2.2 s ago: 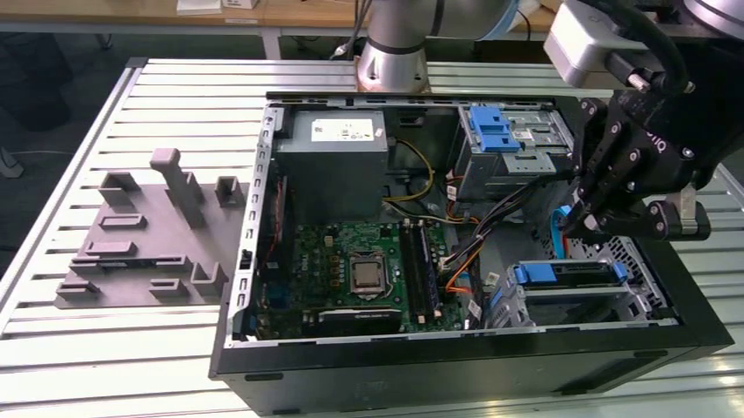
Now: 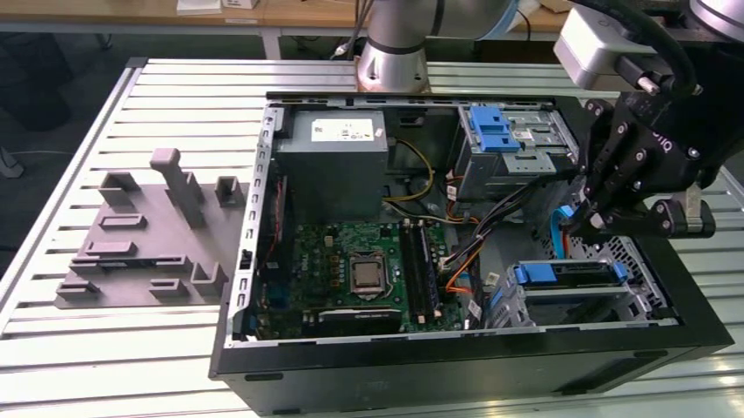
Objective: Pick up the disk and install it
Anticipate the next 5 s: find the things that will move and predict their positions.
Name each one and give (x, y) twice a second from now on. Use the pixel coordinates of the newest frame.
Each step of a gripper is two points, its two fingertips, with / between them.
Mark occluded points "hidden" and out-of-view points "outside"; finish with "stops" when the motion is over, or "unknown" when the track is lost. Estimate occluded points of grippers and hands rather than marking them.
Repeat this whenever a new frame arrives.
black robot gripper: (566, 225)/(573, 232) (573, 223)/(580, 230) (579, 221)/(586, 228) (582, 220)/(589, 227) stops

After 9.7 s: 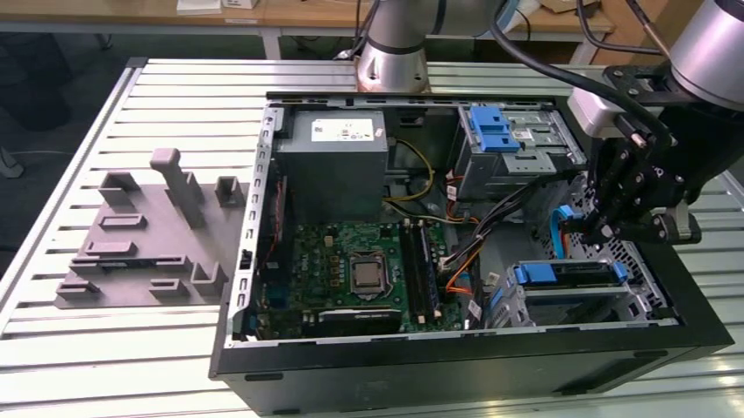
black robot gripper: (577, 226)/(584, 233) (580, 231)/(586, 238) (582, 235)/(588, 242) (582, 239)/(588, 246) (582, 243)/(588, 250) (581, 246)/(587, 253) stops

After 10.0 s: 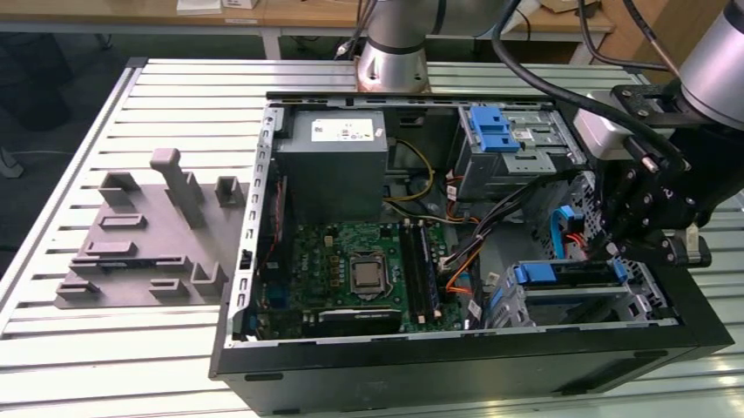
black robot gripper: (586, 245)/(592, 252) (583, 245)/(589, 252) (580, 244)/(586, 251) (577, 244)/(583, 251) (574, 244)/(580, 251) (574, 240)/(579, 247) (574, 236)/(580, 243) (575, 231)/(581, 238) (575, 227)/(581, 234) (571, 225)/(578, 231) (568, 222)/(575, 228)

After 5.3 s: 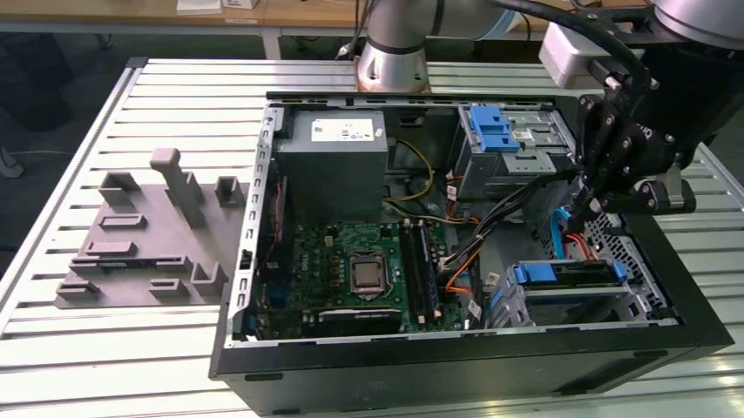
black robot gripper: (566, 221)/(573, 226) (565, 223)/(571, 229) (563, 226)/(569, 232) (561, 229)/(568, 234) (560, 231)/(566, 237) (560, 234)/(565, 239) (560, 236)/(566, 242) (559, 240)/(565, 245) (560, 243)/(566, 249) (560, 246)/(566, 251) (561, 251)/(567, 256)

